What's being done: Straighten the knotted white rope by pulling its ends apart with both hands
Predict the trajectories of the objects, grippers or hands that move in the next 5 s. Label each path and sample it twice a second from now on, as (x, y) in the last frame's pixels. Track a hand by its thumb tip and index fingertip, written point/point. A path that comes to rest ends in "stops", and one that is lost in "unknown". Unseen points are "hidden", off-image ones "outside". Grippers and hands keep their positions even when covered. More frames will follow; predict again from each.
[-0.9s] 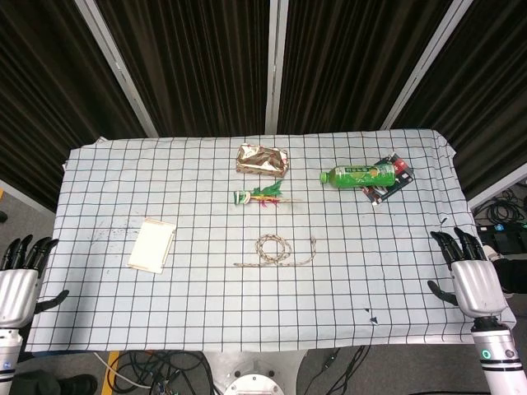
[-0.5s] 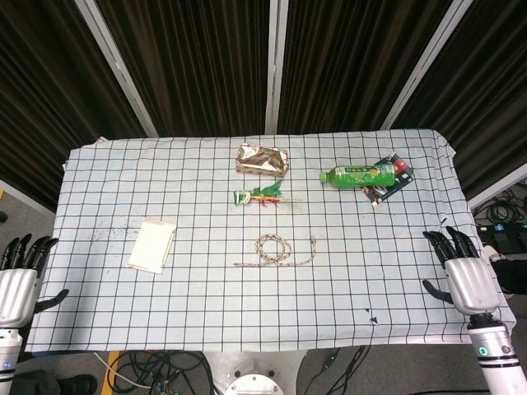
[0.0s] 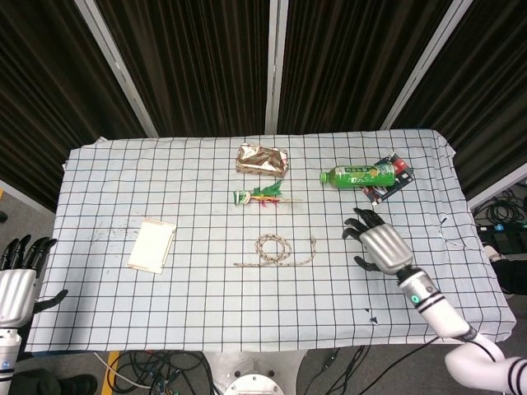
left robot hand: (66, 291)/(56, 240) (65, 289)/(54, 238) (64, 290)/(53, 239) (63, 290)/(51, 239) (62, 290)/(51, 240) (62, 290)/(50, 240) (82, 282)/(77, 231) (178, 267)/(187, 242) (232, 275)/(240, 257) (245, 272)/(250, 257) (248, 268)/(249, 258)
right robot hand: (356, 258)/(344, 237) (320, 253)/(310, 240) (316, 258)/(308, 249) (315, 256)/(309, 250) (314, 255)/(309, 251) (313, 254)/(310, 251) stops

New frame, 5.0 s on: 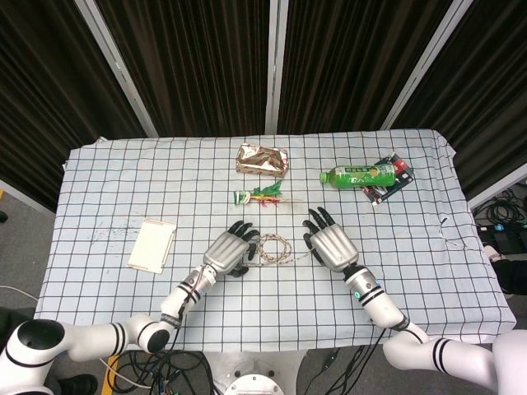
white braided rope: (277, 251) (277, 251) (277, 251) (277, 250) (276, 248) (274, 244) (281, 245) (287, 247) stops
left robot hand: (248, 268)/(249, 258) (253, 268)/(249, 261) (251, 267)/(248, 261) (250, 266)/(247, 262) (237, 262)/(234, 258) (195, 248)/(191, 244) (176, 250)/(173, 245) (169, 251)/(166, 247) (166, 248)/(163, 244) (162, 247)/(161, 237) (147, 242)/(150, 216)
right robot hand: (312, 251)/(310, 248) (312, 251)/(310, 248) (312, 251)/(310, 248) (312, 250)/(310, 248) (323, 247)/(320, 243) (360, 238)/(358, 233) (392, 237)/(391, 233) (409, 241)/(407, 237) (410, 245)/(409, 240) (410, 251)/(408, 238) (418, 252)/(418, 213)

